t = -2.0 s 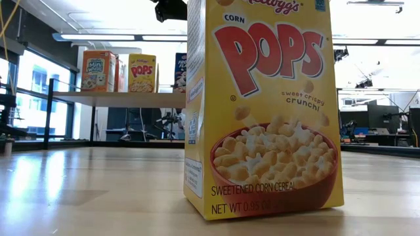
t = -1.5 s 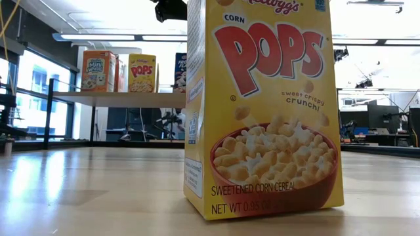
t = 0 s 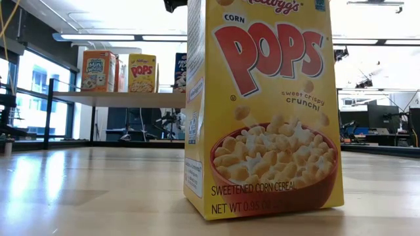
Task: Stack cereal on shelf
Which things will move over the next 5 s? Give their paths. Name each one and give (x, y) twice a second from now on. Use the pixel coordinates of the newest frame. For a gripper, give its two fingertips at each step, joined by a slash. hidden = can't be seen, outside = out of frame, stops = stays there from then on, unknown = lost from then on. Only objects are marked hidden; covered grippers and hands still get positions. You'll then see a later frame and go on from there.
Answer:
orange Mini-Wheats cereal box: hidden hidden (205, 1) (204, 2) (202, 3) (201, 4) (201, 4) (201, 4) (201, 4) (197, 3) (185, 1)
robot's right gripper: (260, 16)/(259, 24) (244, 11)/(243, 19) outside/(229, 6) outside/(226, 0) outside/(223, 5) outside/(223, 4) outside/(223, 4) outside/(223, 5) outside/(227, 12) outside outside

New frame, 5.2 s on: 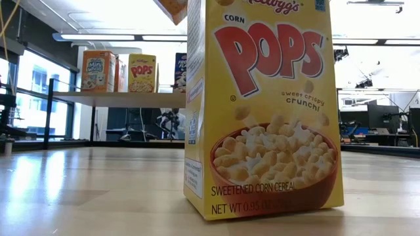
orange Mini-Wheats cereal box: (180, 0) (161, 1) (145, 6) (133, 11) (125, 22) (118, 30) (115, 31) (116, 30) (122, 54) (129, 84) (137, 98)
robot's left gripper: outside outside outside outside (137, 5)/outside (124, 15)/(123, 5) (121, 16)/(120, 6) (122, 13)/(120, 3) (135, 34)/(136, 27) (144, 67)/(145, 62) (153, 79)/(155, 74)
robot's right gripper: outside outside/(313, 10) (334, 19)/(319, 37) (336, 40)/(320, 56) (336, 62)/(322, 77) (337, 68)/(322, 81) stops

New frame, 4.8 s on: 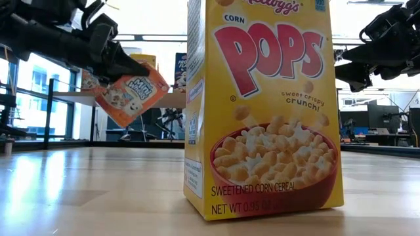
orange Mini-Wheats cereal box: (132, 94) (144, 104) (147, 117) (146, 123) (144, 122) (127, 123) (133, 121) (139, 121) (146, 122) (150, 123) (150, 123)
robot's left gripper: (148, 78)/(150, 73) (156, 87)/(159, 82) (158, 98)/(163, 94) (158, 103)/(164, 100) (154, 105)/(161, 102) (143, 107)/(150, 103) (140, 102)/(146, 97) (140, 99)/(146, 94) (150, 98)/(157, 93) (153, 98)/(161, 91) (151, 82)/(158, 74)

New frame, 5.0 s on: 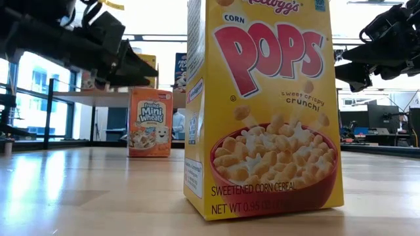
orange Mini-Wheats cereal box: (150, 123) (150, 123) (150, 123) (150, 123) (150, 123) (149, 123) (138, 116) (113, 94) (90, 71) (82, 60) (82, 55)
robot's left gripper: (151, 82)/(158, 74) (152, 65)/(158, 55) (150, 85)/(157, 77) (150, 100)/(159, 93) (148, 103)/(155, 99) (145, 104)/(149, 101) (140, 104)/(142, 101) (118, 76)/(116, 71) (89, 61)/(84, 55) (83, 42)/(78, 40) (85, 37)/(79, 37)

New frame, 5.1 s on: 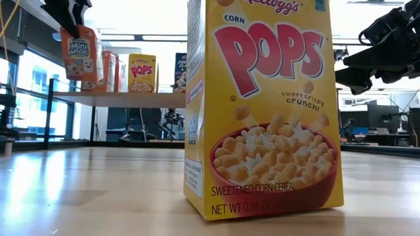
orange Mini-Wheats cereal box: (81, 54) (87, 60) (89, 63) (91, 66) (91, 67) (92, 68) stops
robot's left gripper: (85, 39)/(79, 39) (91, 46)/(85, 46) (93, 48)/(88, 48) (93, 52)/(89, 52) (94, 54)/(88, 54) (94, 55)/(87, 54) (90, 52)/(84, 52) (83, 46)/(80, 47) (81, 36)/(82, 34) (97, 39)/(104, 30) (84, 45)/(94, 41)

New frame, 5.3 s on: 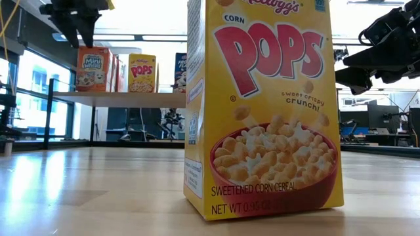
robot's left gripper: (79, 48)/(91, 49) (82, 48)/(95, 50) (82, 51)/(96, 55) (82, 53)/(97, 57) (84, 48)/(98, 48) (112, 36)/(123, 30) (125, 22)/(133, 8) (137, 12)/outside (145, 19)/outside stops
robot's right gripper: (338, 75)/(323, 87) (338, 75)/(323, 87) (338, 75)/(323, 87) (338, 75)/(323, 87) (338, 75)/(323, 87) (338, 75)/(323, 87) (338, 75)/(323, 87) (338, 74)/(323, 87) (337, 61)/(322, 76) (343, 14)/(323, 35) outside/(301, 13)

